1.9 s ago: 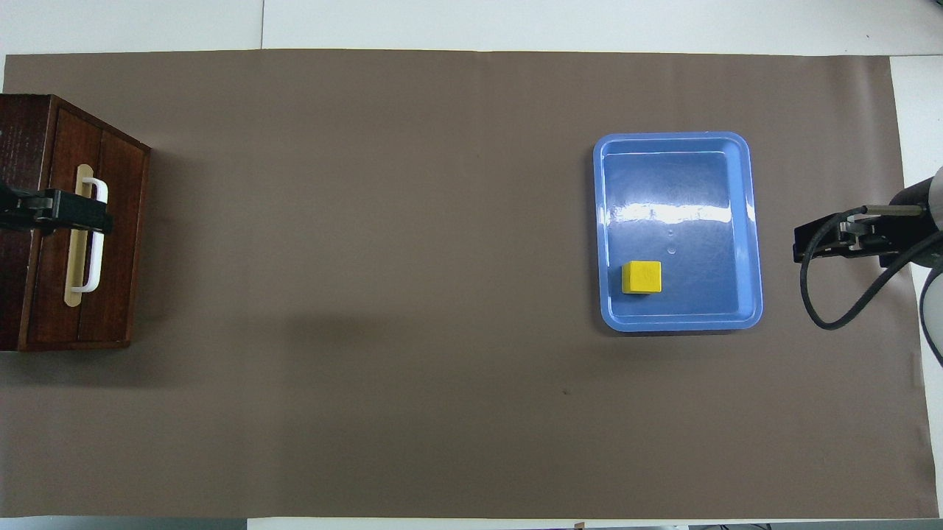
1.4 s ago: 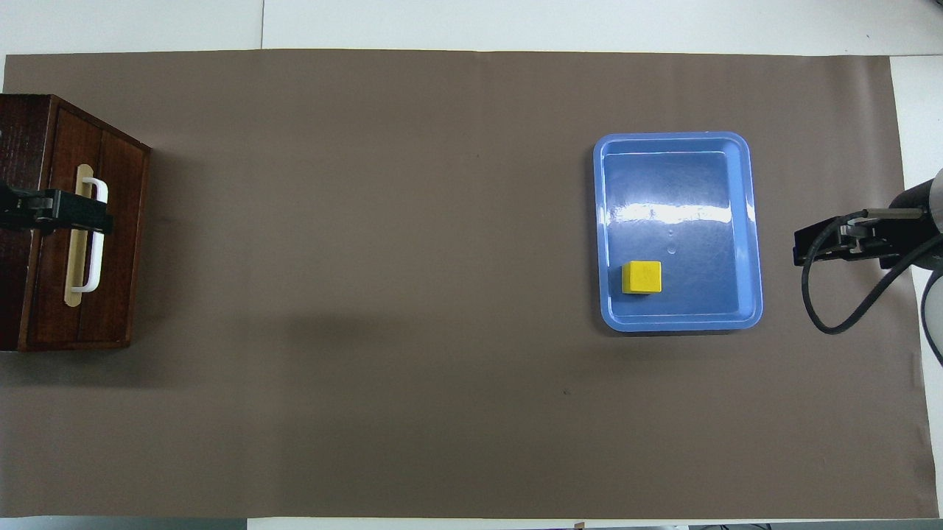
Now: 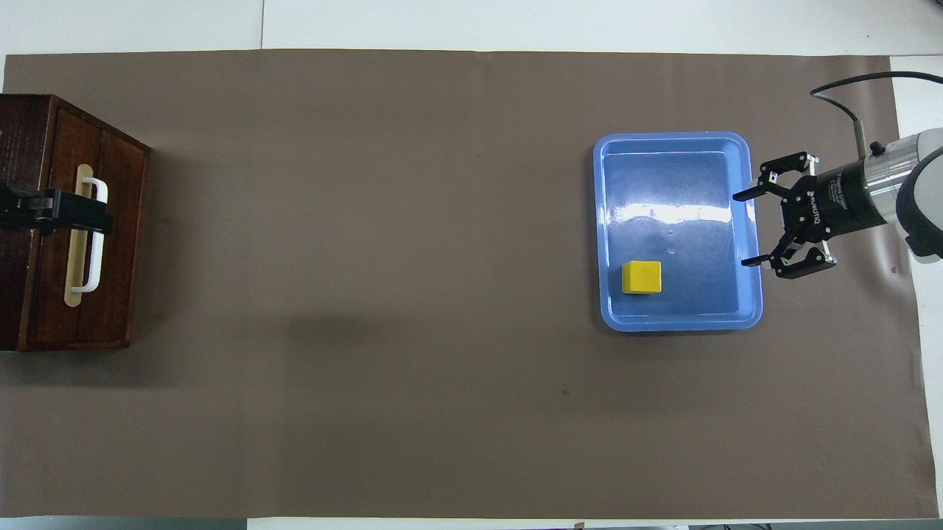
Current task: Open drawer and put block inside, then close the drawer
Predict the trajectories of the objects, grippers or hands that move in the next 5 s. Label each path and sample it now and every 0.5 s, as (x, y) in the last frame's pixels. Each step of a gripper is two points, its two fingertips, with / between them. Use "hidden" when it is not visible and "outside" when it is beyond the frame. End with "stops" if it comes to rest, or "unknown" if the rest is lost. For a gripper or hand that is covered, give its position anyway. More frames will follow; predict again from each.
yellow block: (641, 277) (641, 277) (641, 277) (641, 277) (641, 277) (641, 277) (641, 277) (641, 275) (640, 271) (645, 252) (622, 212)
wooden drawer with white handle: (71, 230) (71, 230) (71, 230) (71, 230) (71, 230) (71, 230) (71, 230) (71, 230) (76, 229) (88, 227) (100, 226)
robot's left gripper: (103, 222)/(23, 220) (103, 222)/(23, 220) (103, 226)/(23, 224) (99, 220)/(12, 215) (160, 212)/(82, 205) (156, 222)/(83, 214) (148, 221)/(77, 217) (160, 226)/(92, 221) (175, 224)/(109, 221) (216, 219)/(153, 216) (244, 215)/(181, 209)
robot's right gripper: (746, 259)/(736, 199) (707, 280)/(705, 223) (689, 287)/(690, 233) (678, 285)/(678, 233) (662, 288)/(662, 237) (651, 293)/(652, 242) (643, 292)/(645, 242) (639, 292)/(641, 249) (636, 286)/(638, 256) (639, 274)/(640, 244) (647, 224)/(649, 190)

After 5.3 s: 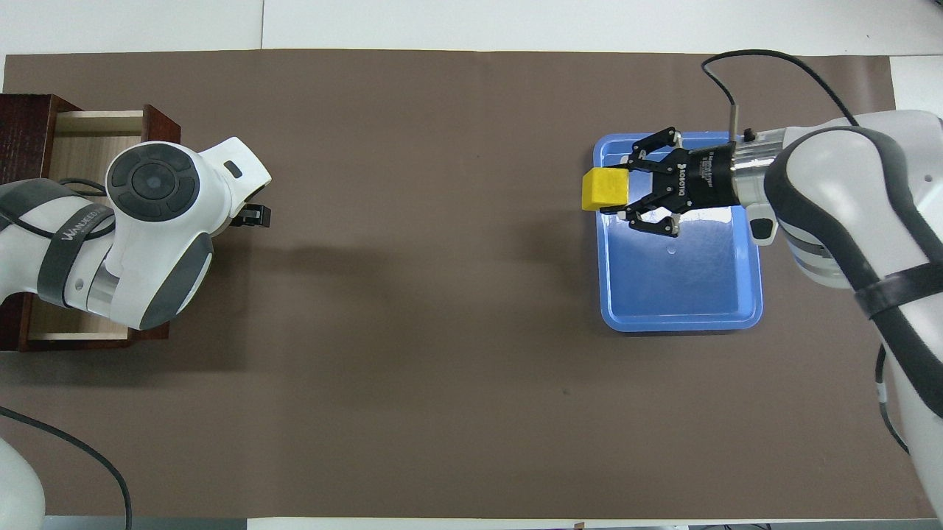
yellow block: (604, 188) (508, 191) (440, 200) (375, 212) (364, 212) (358, 209) (359, 208) (362, 203) (363, 206) (364, 209) (352, 207)
robot's left gripper: (248, 214)/(185, 208) (261, 214)/(199, 208) (238, 193)/(168, 195) (241, 139)/(193, 187) (255, 131)/(242, 196) (298, 146)/(308, 209) (318, 162)/(331, 224) (345, 180)/(355, 242) (343, 183)/(352, 236) (343, 189)/(349, 226) (343, 189)/(349, 226)
robot's right gripper: (601, 208)/(602, 173) (482, 215)/(484, 180) (397, 223)/(401, 189) (377, 232)/(377, 196) (369, 232)/(367, 196) (362, 229)/(359, 192) (362, 229)/(360, 193) (358, 223)/(359, 187) (359, 226)/(361, 190) stops

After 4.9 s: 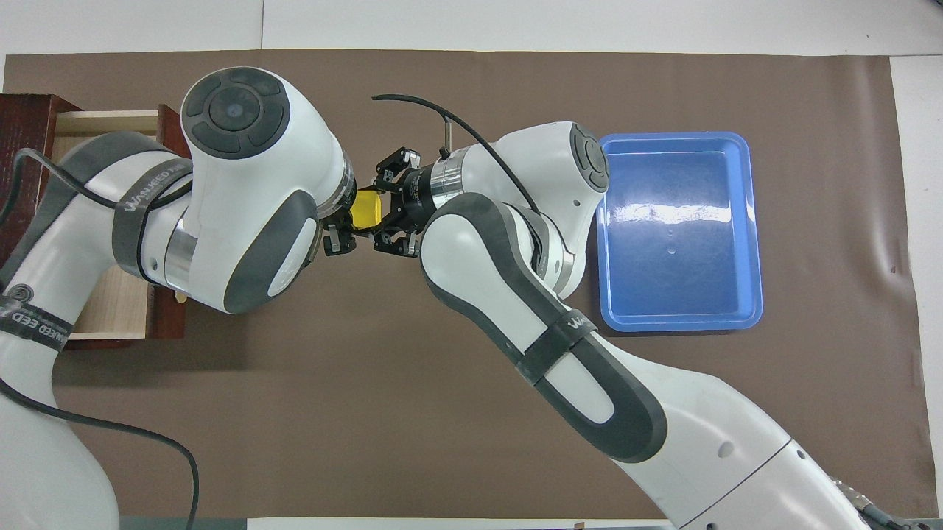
yellow block: (364, 209) (320, 202) (272, 194) (119, 194) (84, 206) (98, 219) (112, 231) (119, 234) stops
robot's left gripper: (343, 189)/(349, 226) (338, 188)/(345, 225) (222, 167)/(230, 209) (94, 168)/(94, 211) (67, 183)/(65, 224) (80, 196)/(79, 234) (93, 208)/(93, 244) (99, 211)/(99, 247) (102, 202)/(102, 255) (130, 170)/(127, 238) (229, 178)/(228, 247)
robot's right gripper: (361, 230)/(362, 195) (367, 228)/(370, 171) (416, 205)/(418, 147) (544, 227)/(516, 171) (679, 233)/(625, 195) (754, 244)/(685, 227) (805, 259)/(729, 253) (832, 258)/(756, 252) stops

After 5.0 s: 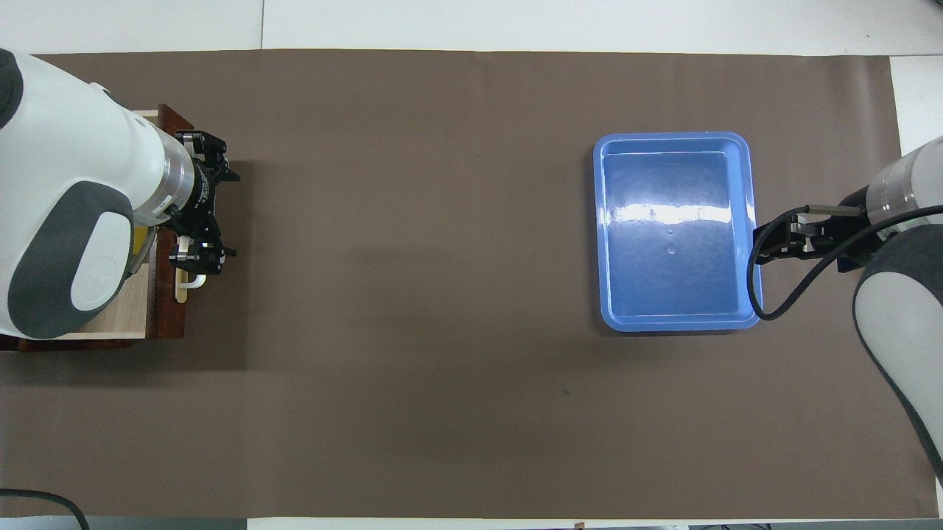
wooden drawer with white handle: (112, 224) (112, 224) (112, 224) (111, 225) (94, 226) (76, 229) stops
robot's left gripper: (229, 178)/(228, 247) (242, 200)/(236, 262) (188, 195)/(180, 257) (171, 202)/(160, 263) (126, 198)/(118, 260) (69, 199)/(68, 261) (54, 201)/(55, 263) (51, 200)/(48, 263) (65, 187)/(32, 252) (99, 215)/(32, 252) (124, 257)/(48, 264)

